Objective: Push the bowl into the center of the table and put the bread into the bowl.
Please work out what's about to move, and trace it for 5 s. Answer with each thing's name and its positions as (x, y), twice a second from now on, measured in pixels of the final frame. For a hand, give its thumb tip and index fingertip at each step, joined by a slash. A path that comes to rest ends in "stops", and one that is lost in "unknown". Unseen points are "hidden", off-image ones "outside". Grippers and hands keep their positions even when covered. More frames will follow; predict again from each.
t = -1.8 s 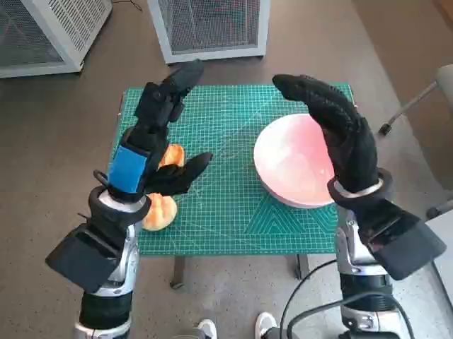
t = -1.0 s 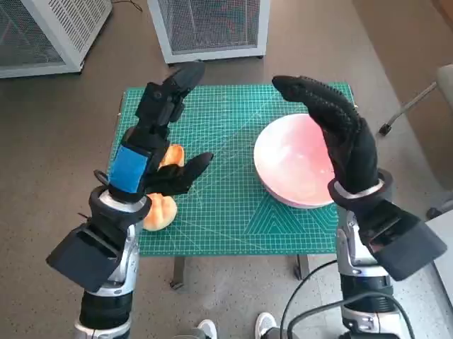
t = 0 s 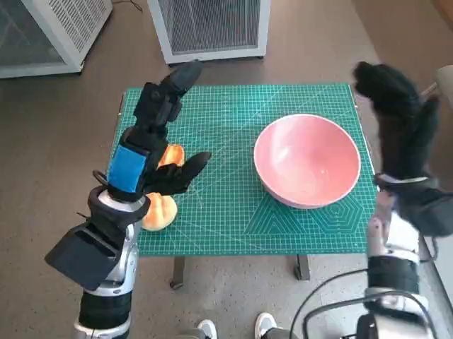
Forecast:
pink bowl: (306, 161) (306, 161) (306, 161) (298, 162) (287, 163) (266, 167) (251, 171) stops
hand on the left: (210, 154)/(199, 62) (210, 154)/(199, 63) (209, 154)/(199, 64) (204, 154)/(195, 65) (199, 156)/(188, 67) (188, 161)/(176, 73) (182, 162)/(165, 73) (175, 163)/(156, 74) (163, 152)/(138, 63) (150, 152)/(134, 71) (149, 164)/(144, 87)
hand on the right: (435, 98)/(361, 65) (434, 101)/(382, 81) (427, 110)/(389, 101) (406, 123)/(370, 115) (384, 130)/(351, 124) (363, 118)/(328, 112) (344, 112)/(310, 107) (350, 96)/(314, 91) (382, 69)/(325, 45) (401, 88)/(310, 50) (403, 102)/(299, 64)

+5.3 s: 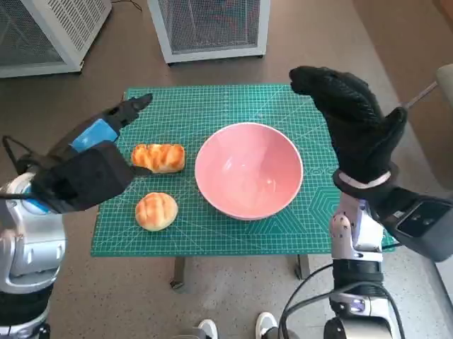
oblong bread roll: (159, 158) (159, 158) (159, 158) hidden hidden hidden hidden (213, 135) (232, 153) (248, 167) (252, 167)
hand on the left: (150, 172)/(151, 96) (155, 173)/(159, 109) (159, 175)/(168, 122) (160, 175)/(171, 129) (161, 174)/(173, 134) (165, 170)/(179, 136) (185, 154)/(204, 125) (198, 151)/(224, 119) (204, 167)/(239, 121) (207, 181)/(247, 118) (186, 186)/(219, 106)
hand on the right: (402, 109)/(294, 71) (399, 110)/(293, 74) (397, 111)/(292, 77) (399, 115)/(294, 81) (403, 119)/(296, 84) (405, 122)/(298, 87) (404, 123)/(296, 88) (403, 124)/(295, 90) (403, 126)/(295, 92) (402, 128)/(294, 94) (400, 130)/(292, 95)

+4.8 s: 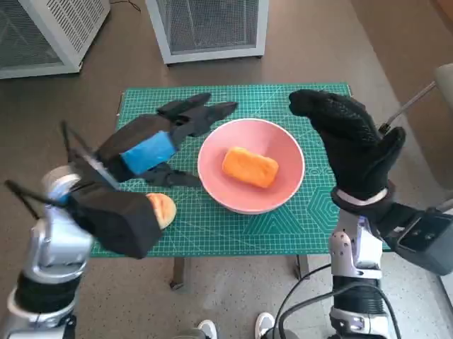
round bread bun: (156, 211) (156, 211) (156, 211) (156, 211) (156, 211) (156, 211) (156, 211) (155, 207) (149, 198) (163, 174) (189, 140)
hand on the left: (200, 183)/(236, 105) (164, 191)/(192, 107) (118, 227)/(141, 145) (124, 241)/(150, 163) (136, 242)/(163, 171) (150, 237)/(175, 175) (155, 233)/(179, 177) (157, 226)/(180, 190) (155, 213)/(171, 186) (169, 190)/(184, 168) (194, 161)/(211, 139)
hand on the right: (401, 129)/(293, 95) (399, 131)/(291, 96) (401, 130)/(292, 96) (399, 130)/(291, 98) (399, 130)/(291, 98) (401, 129)/(293, 98) (402, 131)/(294, 100) (401, 132)/(296, 102) stops

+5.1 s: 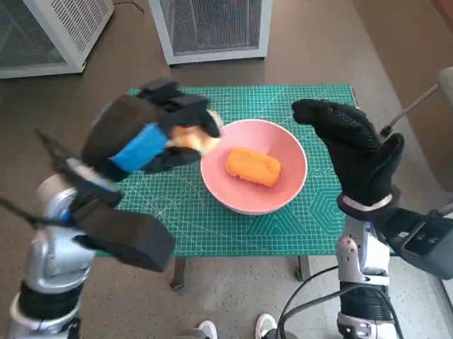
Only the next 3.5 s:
round bread bun: (195, 133) (235, 141) (244, 152) (251, 196) (246, 195) (251, 195) stops
hand on the left: (199, 155)/(217, 133) (238, 161)/(258, 144) (244, 171)/(271, 148) (234, 184)/(272, 134) (236, 177)/(263, 101) (228, 162)/(235, 57) (209, 145)/(199, 32) (200, 141)/(187, 29)
hand on the right: (400, 135)/(295, 105) (403, 136)/(299, 105) (407, 138)/(301, 105) (408, 138)/(302, 105) (408, 137)/(302, 104) (421, 120)/(315, 82) (434, 98)/(328, 56) (437, 89)/(329, 47)

